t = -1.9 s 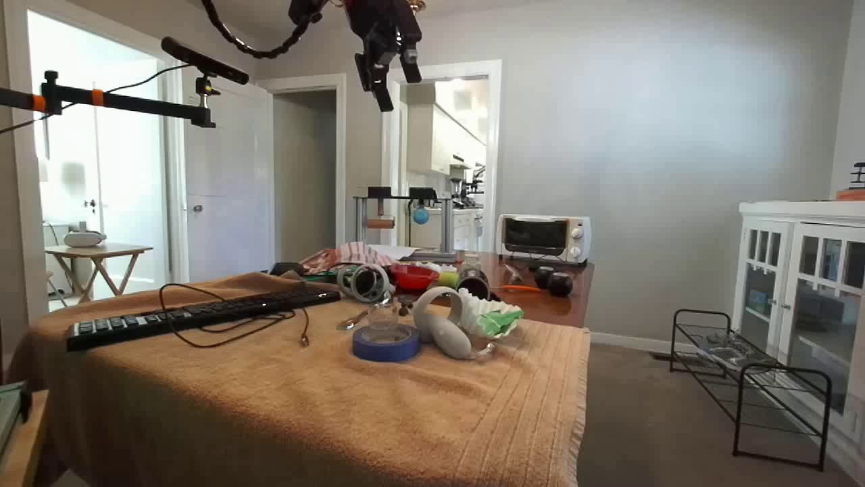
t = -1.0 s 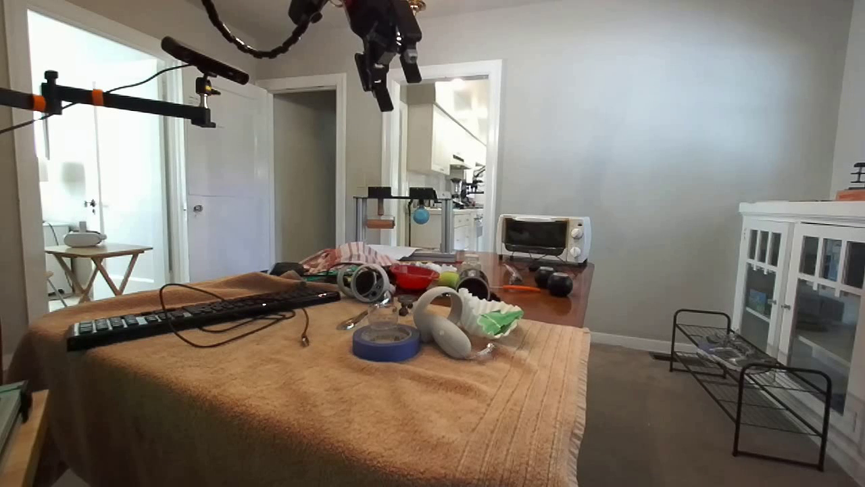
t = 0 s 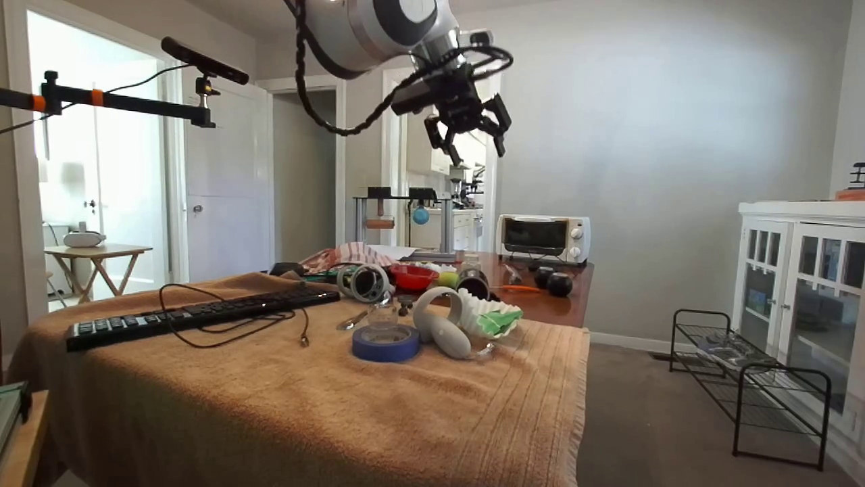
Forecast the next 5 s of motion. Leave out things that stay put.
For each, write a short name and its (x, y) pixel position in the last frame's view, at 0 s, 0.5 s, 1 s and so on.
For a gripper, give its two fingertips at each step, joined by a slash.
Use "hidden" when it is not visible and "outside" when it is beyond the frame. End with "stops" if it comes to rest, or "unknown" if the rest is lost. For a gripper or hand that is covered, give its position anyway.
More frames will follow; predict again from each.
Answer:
gripper: (501, 155)/(460, 164) (501, 193)/(462, 195) (513, 193)/(473, 196) (508, 216)/(469, 217) (485, 246)/(450, 243) (486, 264)/(452, 259) (493, 279)/(458, 277) (490, 289)/(455, 286) (493, 285)/(459, 283) (492, 285)/(459, 285) (498, 275)/(465, 276)

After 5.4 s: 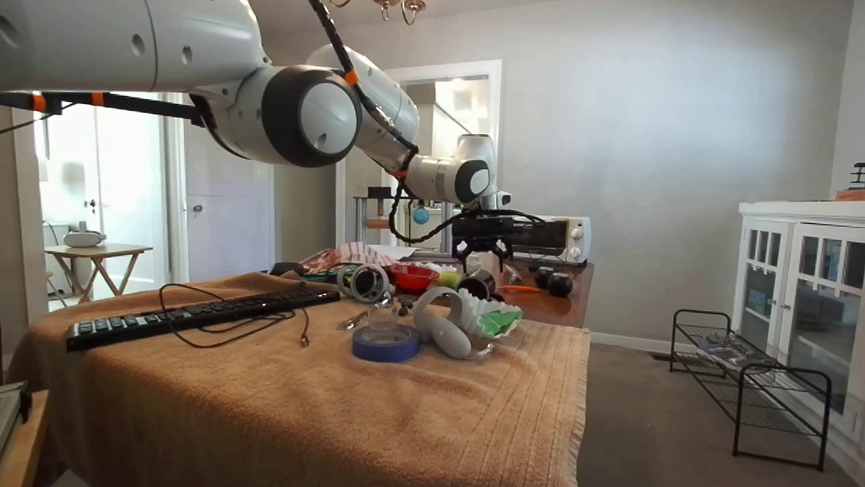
dark mug: (477, 285) (477, 285) (476, 286) (474, 288) (473, 288) (474, 286) (477, 282) (485, 275) (493, 270) (503, 273) (509, 276)
gripper: (500, 271)/(467, 272) (503, 273)/(472, 278) (511, 275)/(481, 284) (506, 278)/(473, 288) (488, 275)/(461, 283) (484, 276)/(477, 279) (490, 268)/(487, 269) (493, 256)/(491, 257) (503, 245)/(501, 246) (513, 253)/(511, 254) (528, 258)/(526, 258)

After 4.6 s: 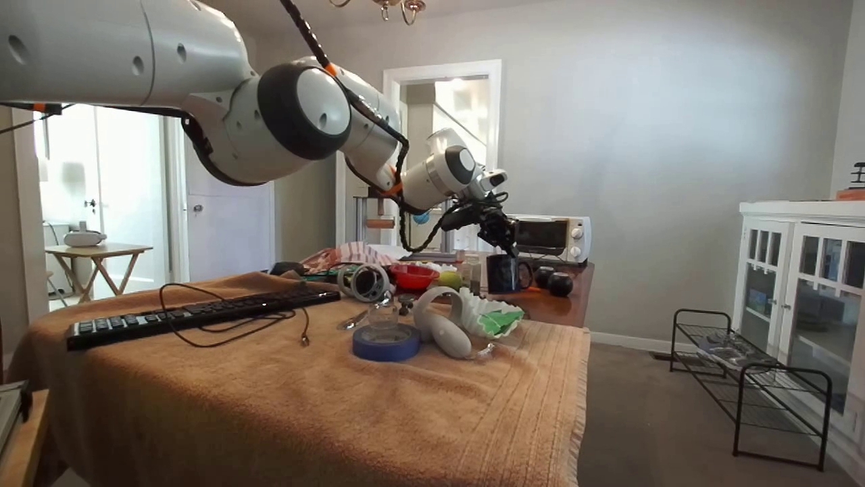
gripper: (516, 255)/(515, 256) (529, 259)/(527, 259) (528, 261)/(526, 261) (527, 259)/(521, 258) (520, 241)/(501, 243) (495, 228)/(470, 228) (480, 247)/(451, 244) (477, 253)/(445, 250) (476, 262)/(444, 259) (480, 288)/(447, 287) (488, 287)/(456, 290)

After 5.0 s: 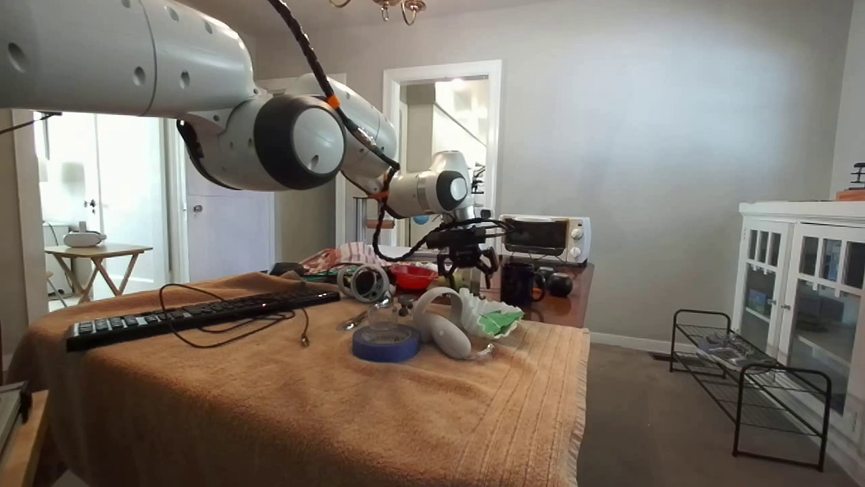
gripper: (488, 287)/(456, 290) (486, 288)/(456, 289) (485, 291)/(455, 291) (486, 290)/(455, 290) (484, 293)/(456, 292) (477, 297)/(462, 295) (475, 296)/(464, 294) (472, 296)/(457, 293) stops

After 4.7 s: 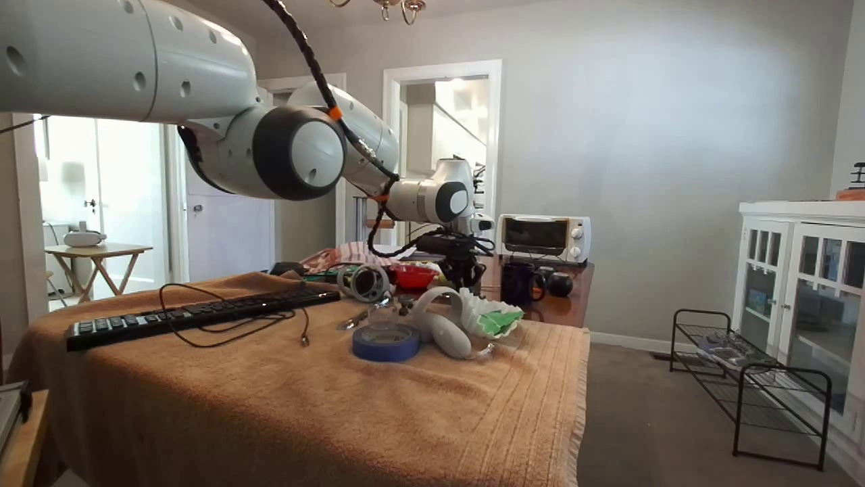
gripper: (468, 297)/(461, 296) (467, 283)/(461, 282) (483, 253)/(477, 255) (498, 263)/(491, 264) (498, 271)/(484, 273) (481, 280)/(465, 280) (471, 289)/(453, 288) stops

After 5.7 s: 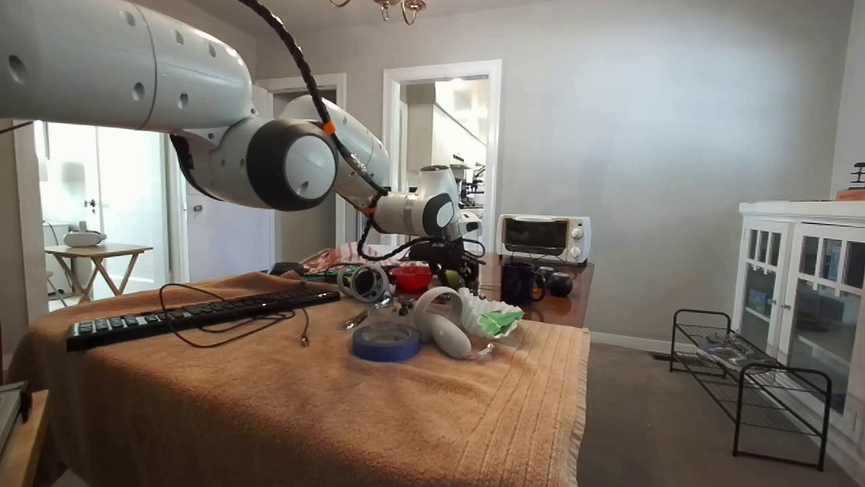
gripper: (468, 290)/(447, 287) (466, 291)/(447, 288) (467, 294)/(451, 291) (468, 294)/(453, 292) (467, 293)/(460, 293) (466, 293)/(460, 292) (470, 266)/(464, 266) (492, 252)/(486, 254) (512, 258)/(506, 260) (527, 262)/(521, 264) (530, 262)/(520, 265)

